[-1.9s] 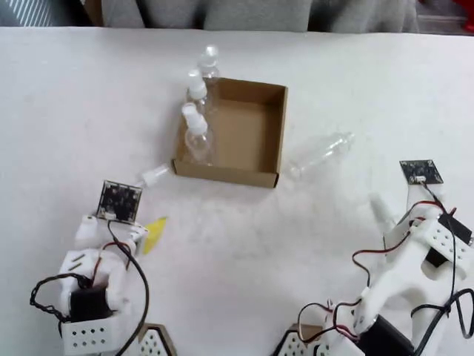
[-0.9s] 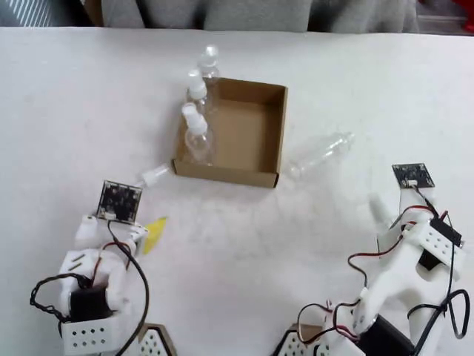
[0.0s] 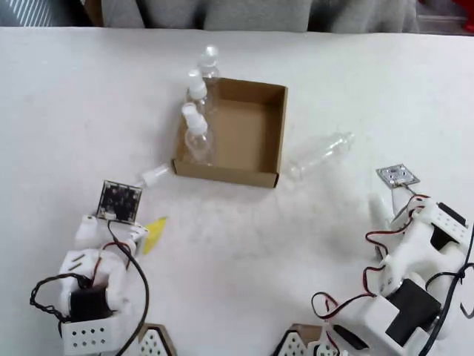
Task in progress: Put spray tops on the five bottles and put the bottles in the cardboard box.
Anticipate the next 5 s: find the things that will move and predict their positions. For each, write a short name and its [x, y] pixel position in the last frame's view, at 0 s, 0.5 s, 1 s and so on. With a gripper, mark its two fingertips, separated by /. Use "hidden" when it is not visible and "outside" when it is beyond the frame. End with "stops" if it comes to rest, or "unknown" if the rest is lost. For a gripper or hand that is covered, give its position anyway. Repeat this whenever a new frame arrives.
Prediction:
white spray top with dip tube: [383, 216] [387, 213] [391, 211] [395, 217] [396, 219] [396, 219] [396, 219] [396, 219] [396, 219] [392, 218] [376, 217]
left gripper: [127, 213]/[166, 217] [127, 213]/[166, 217] [130, 211]/[170, 216] [144, 202]/[189, 212] [206, 199]/[256, 225] [296, 203]/[345, 233] [347, 207]/[389, 228] [374, 209]/[406, 222] [382, 208]/[419, 212] [380, 206]/[406, 207] [368, 205]/[381, 207]
right gripper: [384, 254]/[410, 246] [390, 252]/[417, 245] [395, 250]/[422, 245] outside outside outside outside outside outside outside outside

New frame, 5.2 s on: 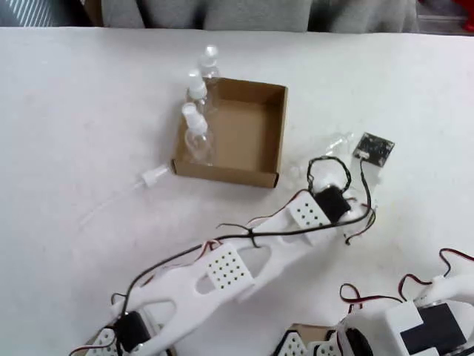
white spray top with dip tube: [367, 217] [317, 223] [304, 226] [303, 226] [303, 226] [303, 226] [303, 226] [303, 225] [281, 222] hidden hidden
left gripper: [359, 205]/[371, 208] [312, 177]/[323, 182] [297, 175]/[307, 180] [293, 188]/[303, 193] [296, 206]/[320, 222] [299, 212]/[336, 233] [300, 213]/[330, 229] [301, 213]/[315, 220] [287, 211]/[300, 220] [235, 189]/[248, 194] [208, 174]/[221, 177]
right gripper: outside outside outside outside outside outside outside outside [436, 266]/[461, 271] [387, 221]/[416, 225] [307, 161]/[344, 159]

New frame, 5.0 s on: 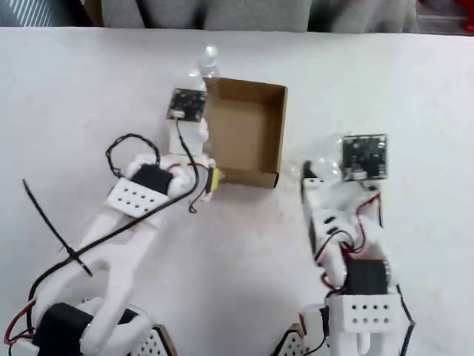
white spray top with dip tube: hidden hidden hidden [207, 34] [238, 54] [251, 91] [251, 119] [244, 144] [241, 157] [245, 159] [249, 160]
clear plastic bottle: [327, 171] [296, 174] [265, 178] [246, 180] [246, 180] [246, 180] [246, 181] stops
left gripper: [208, 174]/[221, 177] [191, 107]/[216, 109] [175, 40]/[211, 41] [185, 4]/[227, 4] [226, 26]/[264, 28] [243, 69]/[276, 74] [243, 105]/[274, 110] [236, 133]/[266, 138] [232, 147]/[262, 152] [238, 148]/[266, 157] [243, 150]/[270, 160]
right gripper: [307, 161]/[344, 159] [274, 165]/[311, 159] [242, 169]/[277, 158] [223, 171]/[257, 157] [223, 171]/[257, 157] [223, 171]/[257, 157] [223, 172]/[257, 158] [222, 175]/[258, 161] stops

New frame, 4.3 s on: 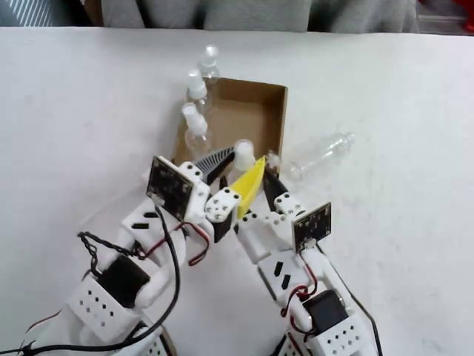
white spray top with dip tube: [244, 159] [248, 160] [252, 161] [258, 162] [264, 162] [265, 162] [293, 153] [290, 118] [278, 82] [272, 58] [271, 54]
clear plastic bottle: [246, 185] [246, 185] [246, 184] [247, 184] [249, 184] [250, 183] [271, 166] [269, 135] [264, 105] [262, 84] [262, 80]
left gripper: [236, 148]/[265, 156] [241, 149]/[269, 159] [246, 151]/[272, 162] [241, 149]/[284, 184] [230, 144]/[299, 214] [185, 130]/[225, 150] [132, 156]/[142, 158] [128, 185]/[134, 184] [134, 207]/[141, 208] [136, 213]/[144, 214] [136, 213]/[144, 214]
right gripper: [223, 177]/[260, 162] [224, 176]/[261, 161] [224, 175]/[261, 161] [227, 174]/[265, 162] [230, 171]/[270, 162] [231, 171]/[271, 162] [255, 151]/[288, 143] [253, 117]/[292, 110] [246, 86]/[286, 82] [244, 69]/[279, 66] [248, 66]/[280, 64]

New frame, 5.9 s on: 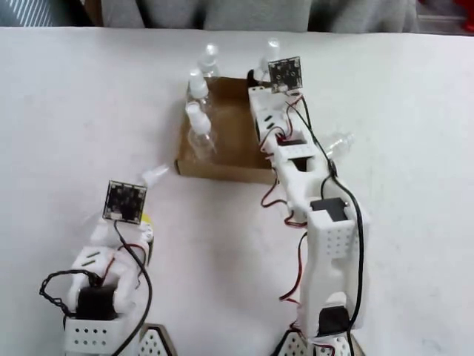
white spray top with dip tube: [272, 56] [272, 56] [277, 59] [282, 61] [286, 63] [277, 64] [274, 64] stops
clear plastic bottle: [264, 83] [265, 83] [267, 85] [269, 87] [271, 88] [268, 94] stops
right gripper: [251, 70]/[282, 66] [251, 69]/[283, 67] [253, 72]/[284, 69] [255, 74]/[287, 71] [257, 75]/[290, 72] [261, 61]/[296, 62] [265, 40]/[302, 43] [301, 26]/[341, 33] [338, 88]/[375, 95] [337, 120]/[369, 130] [325, 136]/[353, 149]

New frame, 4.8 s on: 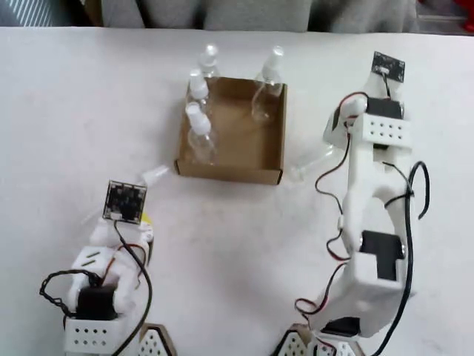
clear plastic bottle: [318, 156] [318, 156] [318, 156] [323, 158] [327, 161] [331, 170] [336, 203] [334, 218] [327, 221] [331, 220] [335, 220]
right gripper: [331, 132]/[360, 145] [317, 141]/[343, 156] [323, 139]/[344, 154] [323, 141]/[345, 152] [323, 142]/[346, 151] [323, 150]/[348, 156] [324, 182]/[350, 187] [322, 196]/[350, 199] [318, 199]/[350, 199] [321, 201]/[351, 198] [325, 203]/[352, 197]

